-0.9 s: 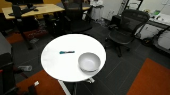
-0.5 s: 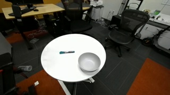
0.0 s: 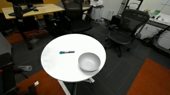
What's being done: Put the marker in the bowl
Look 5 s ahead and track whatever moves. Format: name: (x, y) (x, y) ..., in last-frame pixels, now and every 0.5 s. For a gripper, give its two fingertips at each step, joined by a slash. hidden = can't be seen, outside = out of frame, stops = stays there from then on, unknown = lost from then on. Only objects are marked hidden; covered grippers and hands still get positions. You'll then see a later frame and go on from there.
gripper: (22, 25)/(22, 22) (29, 28)/(30, 24) (36, 33)/(38, 28) (43, 39)/(46, 33) (51, 44)/(54, 37) (56, 46)/(59, 39) (60, 49)/(62, 43) (64, 52)/(66, 45) (68, 53)/(69, 47) (68, 54)/(70, 48) (69, 53)/(70, 51)

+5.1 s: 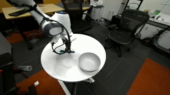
teal marker: (67, 51) (69, 50) (70, 48) (73, 48) (77, 51) (82, 54) (86, 55) (89, 65) stops
gripper: (69, 53)/(70, 51) (71, 52)/(71, 50) (72, 49)/(73, 47) (75, 50)/(76, 48) (78, 53)/(79, 52) (84, 56)/(85, 54) (88, 56)/(89, 54) (88, 59)/(91, 53) (89, 58)/(92, 49) (87, 54)/(91, 44) (78, 47)/(81, 36)

